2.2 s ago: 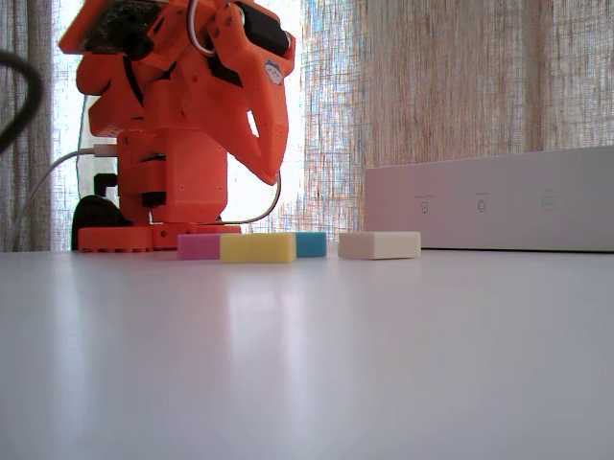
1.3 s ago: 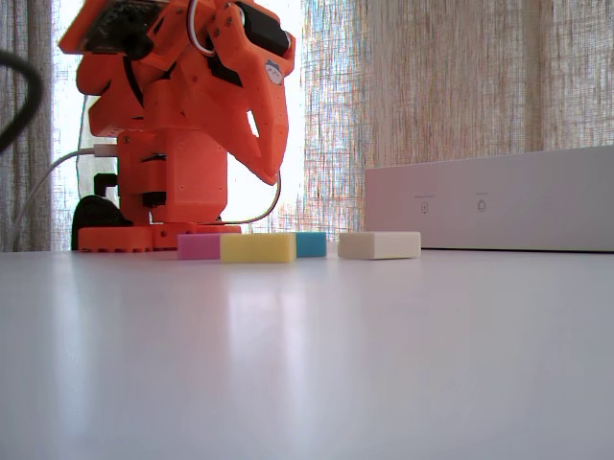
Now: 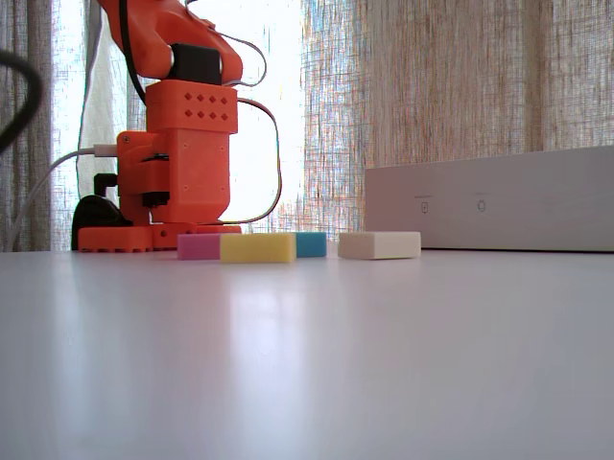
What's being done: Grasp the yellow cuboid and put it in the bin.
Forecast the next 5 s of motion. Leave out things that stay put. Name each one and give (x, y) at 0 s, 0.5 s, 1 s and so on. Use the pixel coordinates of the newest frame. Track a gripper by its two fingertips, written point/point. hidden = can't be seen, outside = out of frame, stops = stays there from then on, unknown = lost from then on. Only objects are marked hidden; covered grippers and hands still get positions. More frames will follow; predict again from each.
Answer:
orange gripper: outside (283, 54)/(289, 63) (246, 128)/(248, 134) (252, 205)/(257, 206) (265, 235)/(287, 231) (259, 249)/(276, 250) (248, 255)/(258, 260) (254, 257)/(267, 262) (259, 257)/(267, 262) outside outside

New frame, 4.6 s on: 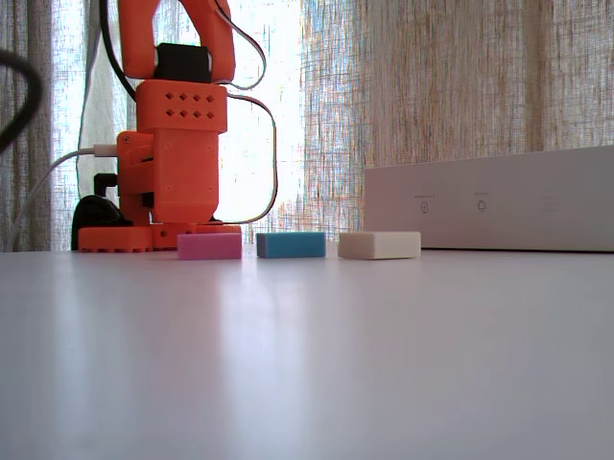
orange gripper: outside outside outside (483, 149)/(553, 101) outside outside (277, 114)/(332, 8) (271, 138)/(306, 71) (262, 175)/(265, 170) stops

